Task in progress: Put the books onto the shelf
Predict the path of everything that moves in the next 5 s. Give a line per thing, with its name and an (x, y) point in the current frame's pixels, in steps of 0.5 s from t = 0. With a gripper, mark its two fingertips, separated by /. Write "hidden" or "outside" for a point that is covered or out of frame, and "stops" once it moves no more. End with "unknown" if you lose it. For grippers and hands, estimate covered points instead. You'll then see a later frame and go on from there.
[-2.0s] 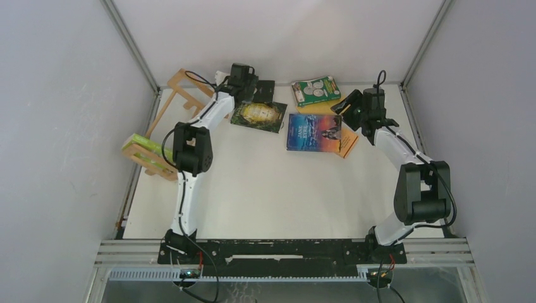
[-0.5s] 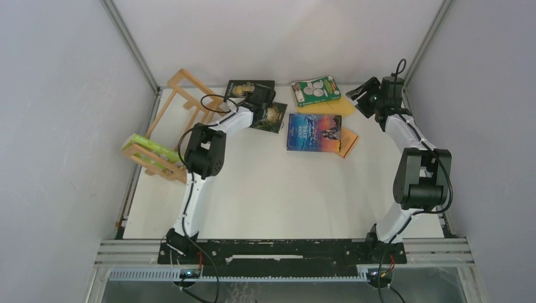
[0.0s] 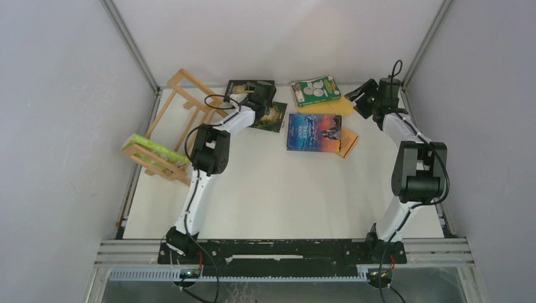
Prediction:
black book with gold moon: (250, 92) (250, 91) (249, 91) (254, 89) (264, 86) (261, 76) (232, 79) (212, 114) (225, 158) (229, 175) (229, 175)
robot's left gripper: (265, 105)/(264, 88) (265, 100)/(265, 92) (265, 94)/(265, 93) (264, 93)/(264, 93) (275, 98)/(276, 97) (275, 83)/(276, 82) (235, 99)/(237, 99) (205, 117)/(206, 117) (202, 118)/(202, 118) (216, 132)/(216, 132) (225, 158)/(229, 156)
robot's right gripper: (348, 96)/(356, 106) (347, 95)/(354, 105) (346, 94)/(354, 103) (346, 89)/(354, 98) (346, 95)/(355, 104) (344, 88)/(352, 96) (289, 74)/(298, 78) (239, 79)/(246, 82) (239, 100)/(245, 103) (260, 128)/(270, 130) (256, 166)/(269, 168)

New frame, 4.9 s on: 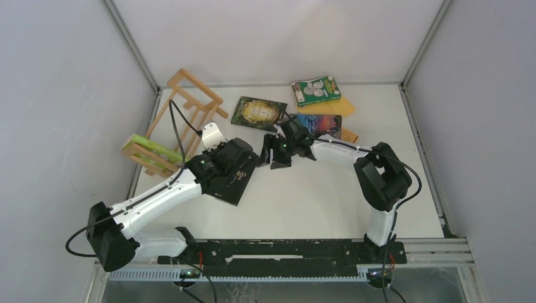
robot's left gripper: (225, 154)/(228, 153) (224, 169)/(235, 163) (222, 176)/(234, 169) (223, 184)/(235, 178) (222, 184)/(234, 178) (221, 185)/(233, 179) (221, 183)/(232, 177) (221, 181)/(232, 176) stops
robot's right gripper: (258, 164)/(271, 166) (249, 163)/(261, 166) (244, 160)/(255, 164) (246, 162)/(249, 163) (245, 163)/(248, 164) (243, 164)/(246, 165) (240, 161)/(244, 163) (239, 163)/(240, 163) (244, 165)/(244, 165) (263, 159)/(263, 159) (263, 158)/(263, 158)

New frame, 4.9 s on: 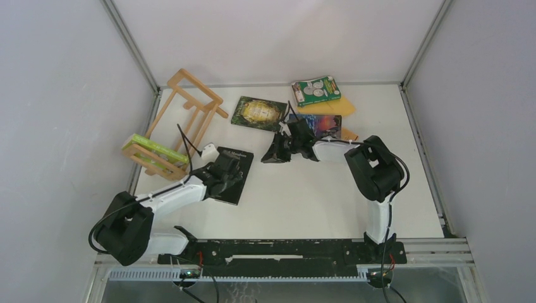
black book with gold moon: (228, 175) (235, 171) (235, 170) (233, 167) (233, 167) (234, 168) (238, 170) (244, 170) stops
robot's left gripper: (220, 183)/(235, 175) (241, 172)/(254, 164) (236, 176)/(252, 169) (212, 169)/(228, 159) (202, 166)/(217, 156) (205, 167)/(219, 157) (217, 172)/(230, 162) (226, 179)/(241, 170) (232, 180)/(246, 171) (231, 173)/(245, 162) (224, 187)/(239, 176)
robot's right gripper: (264, 160)/(264, 160) (268, 155)/(269, 155) (273, 151)/(274, 152) (268, 153)/(269, 153) (267, 153)/(268, 154) (270, 152)/(271, 152) (270, 161)/(271, 161) (274, 173)/(275, 173) (272, 169)/(273, 169) (270, 170)/(271, 170) (269, 167)/(275, 167)

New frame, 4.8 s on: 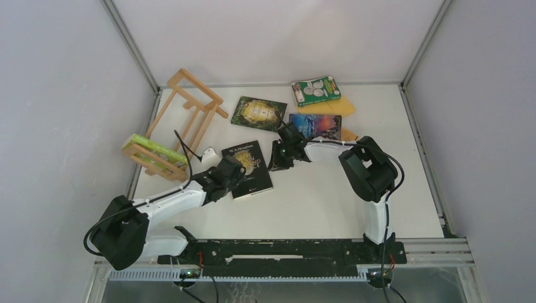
black book with gold moon: (247, 169) (247, 167) (248, 164) (249, 163) (249, 162) (254, 154) (262, 144) (272, 139) (276, 136) stops
robot's left gripper: (224, 185)/(239, 174) (229, 184)/(244, 173) (235, 180)/(247, 168) (237, 181)/(249, 169) (236, 178)/(249, 167) (238, 165)/(251, 154) (245, 151)/(258, 140) (265, 139)/(277, 129) (271, 144)/(283, 136) (275, 143)/(288, 139) (270, 137)/(282, 135)
robot's right gripper: (270, 168)/(273, 169) (270, 165)/(277, 165) (271, 159)/(278, 159) (271, 158)/(278, 158) (271, 158)/(278, 158) (275, 156)/(281, 156) (281, 154)/(287, 154) stops

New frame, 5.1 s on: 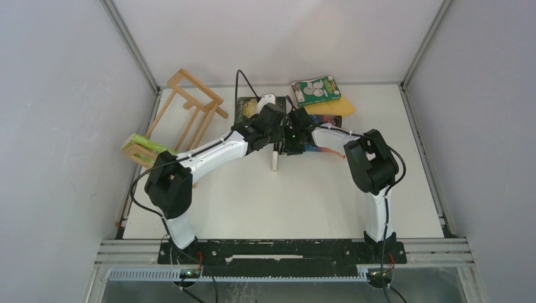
black book with gold moon: (277, 136) (277, 136) (277, 136) (277, 136) (277, 136) (277, 136) (277, 136) (277, 136) (279, 136) (274, 134) (229, 119)
robot's left gripper: (271, 135)/(281, 134) (275, 134)/(282, 134) (271, 135)/(283, 135) (267, 130)/(282, 129) (244, 123)/(262, 118) (205, 134)/(223, 124) (191, 142)/(208, 130) (186, 144)/(203, 132) (185, 146)/(202, 134) (181, 149)/(198, 136) (164, 142)/(178, 127)
robot's right gripper: (282, 153)/(289, 154) (284, 154)/(290, 154) (286, 155)/(293, 156) (293, 158)/(302, 160) (290, 142)/(300, 143) (278, 124)/(288, 125) (275, 129)/(286, 128) (274, 126)/(284, 125) (280, 128)/(286, 127) (274, 128)/(277, 128) (226, 112)/(229, 110)

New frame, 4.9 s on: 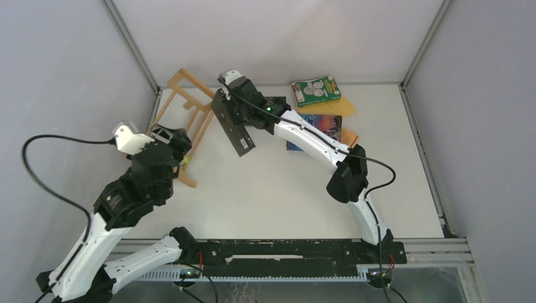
black book with gold moon: (234, 122) (198, 101) (183, 114) (169, 127) (163, 135) stops
robot's left gripper: (167, 143)/(182, 129) (151, 133)/(163, 118) (131, 127)/(139, 113) (135, 128)/(144, 116) (134, 130)/(144, 119) (137, 127)/(147, 115) (137, 121)/(148, 109) (156, 110)/(172, 95) (224, 108)/(243, 100) (242, 108)/(258, 99) (237, 119)/(250, 108)
robot's right gripper: (232, 115)/(235, 113) (197, 97)/(200, 95) (176, 115)/(178, 113) (169, 125)/(171, 122) (164, 133)/(166, 130) (158, 131)/(162, 124) (161, 130)/(167, 120) (199, 106)/(210, 96) (254, 91)/(268, 89) (269, 89)/(281, 89) (274, 94)/(286, 96)

